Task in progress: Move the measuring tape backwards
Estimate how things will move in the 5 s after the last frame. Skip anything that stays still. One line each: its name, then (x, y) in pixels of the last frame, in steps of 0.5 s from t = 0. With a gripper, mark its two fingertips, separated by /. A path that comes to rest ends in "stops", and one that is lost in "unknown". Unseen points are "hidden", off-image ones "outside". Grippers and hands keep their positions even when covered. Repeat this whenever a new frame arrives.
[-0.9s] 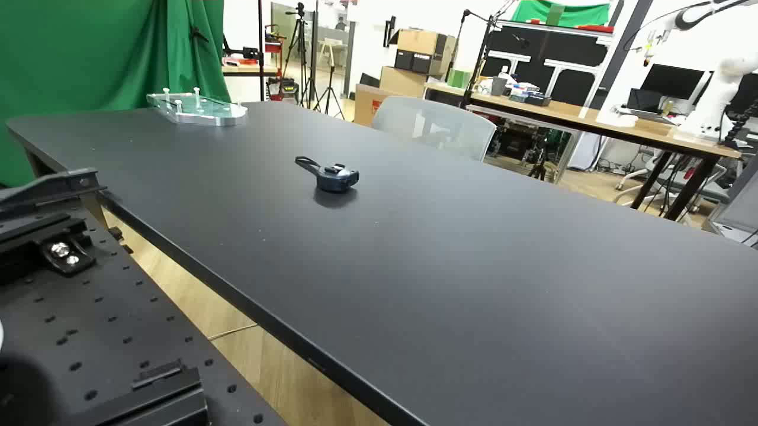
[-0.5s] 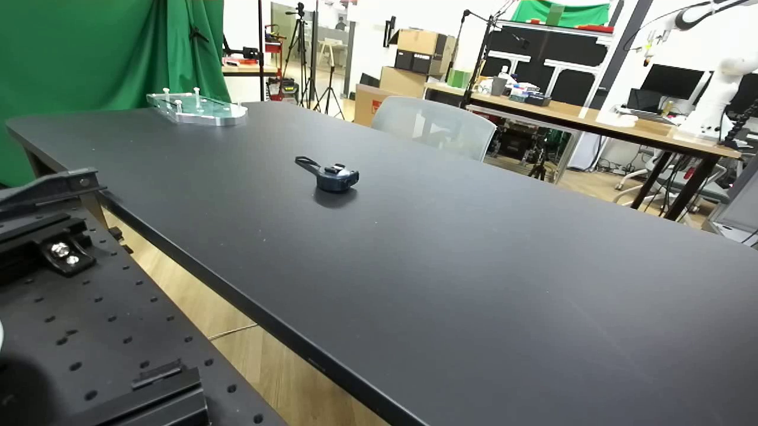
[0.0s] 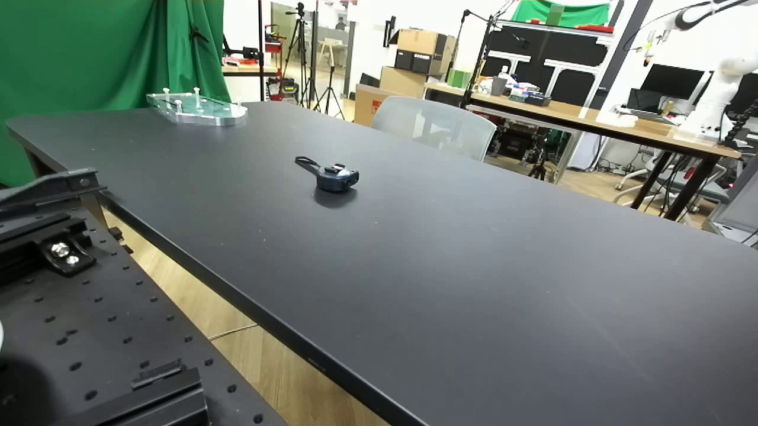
dark blue measuring tape with strap: (334, 176) (334, 176) (334, 176) (334, 176) (334, 176) (334, 176) (334, 176) (333, 177) (338, 173) (356, 165) (377, 161)
gripper: outside (368, 6)/outside (382, 79)/(324, 73) (376, 112)/(325, 103) (369, 128)/(319, 119) (366, 157)/(318, 150) (362, 171)/(316, 164) (356, 183)/(318, 176) (350, 182)/(319, 174) (378, 175)/(346, 167) (397, 166)/(367, 159)

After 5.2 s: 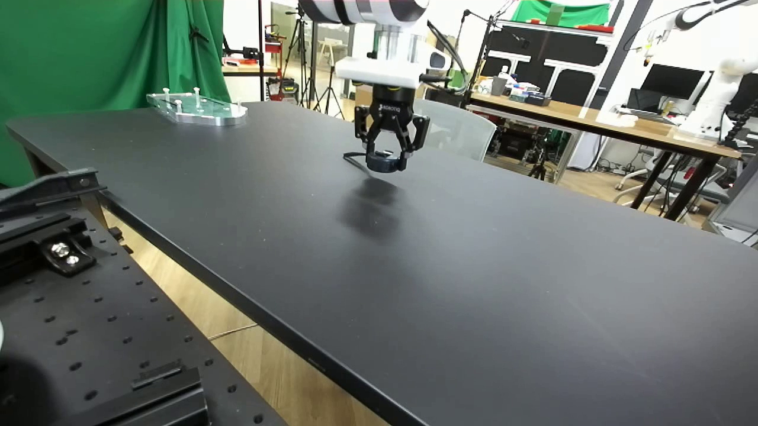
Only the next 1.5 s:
gripper: (400, 170)/(371, 163) (403, 172)/(375, 166) (397, 161)/(361, 152) (384, 128)/(344, 120)

